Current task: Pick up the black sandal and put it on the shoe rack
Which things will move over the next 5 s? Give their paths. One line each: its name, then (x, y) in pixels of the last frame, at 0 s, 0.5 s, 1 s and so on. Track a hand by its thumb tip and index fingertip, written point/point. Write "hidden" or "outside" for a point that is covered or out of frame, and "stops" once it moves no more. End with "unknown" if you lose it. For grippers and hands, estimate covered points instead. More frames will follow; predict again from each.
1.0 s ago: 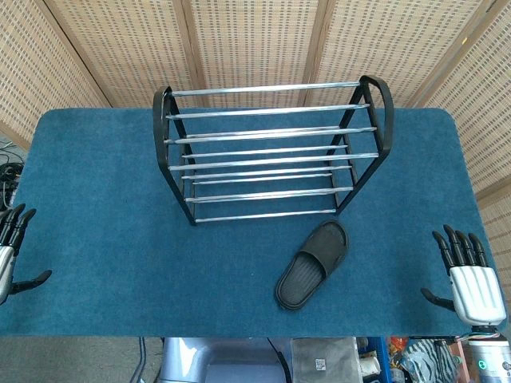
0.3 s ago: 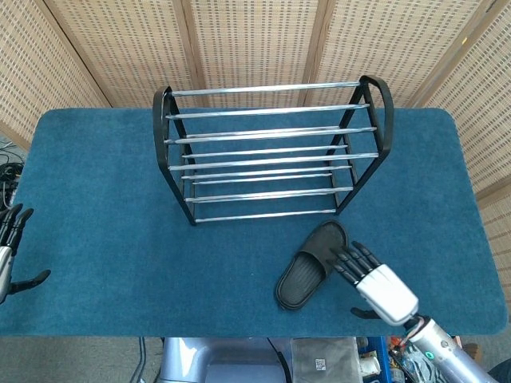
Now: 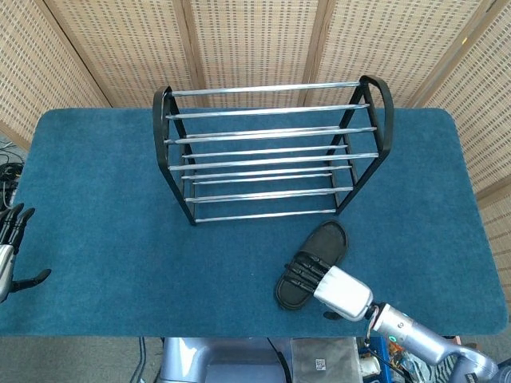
black sandal: (312, 265) (312, 265) (312, 265) (312, 268) (314, 275) (307, 263) (280, 228) (288, 182) (297, 161) (301, 154) (298, 158)
right robot hand: (323, 314)/(283, 278) (309, 303)/(277, 276) (300, 297)/(273, 277) (296, 300)/(276, 285) (299, 311)/(279, 298) (293, 314)/(273, 306) (268, 282)/(249, 274) (272, 234)/(255, 225) (278, 215)/(260, 205) (283, 207)/(259, 187) (285, 213)/(259, 199)

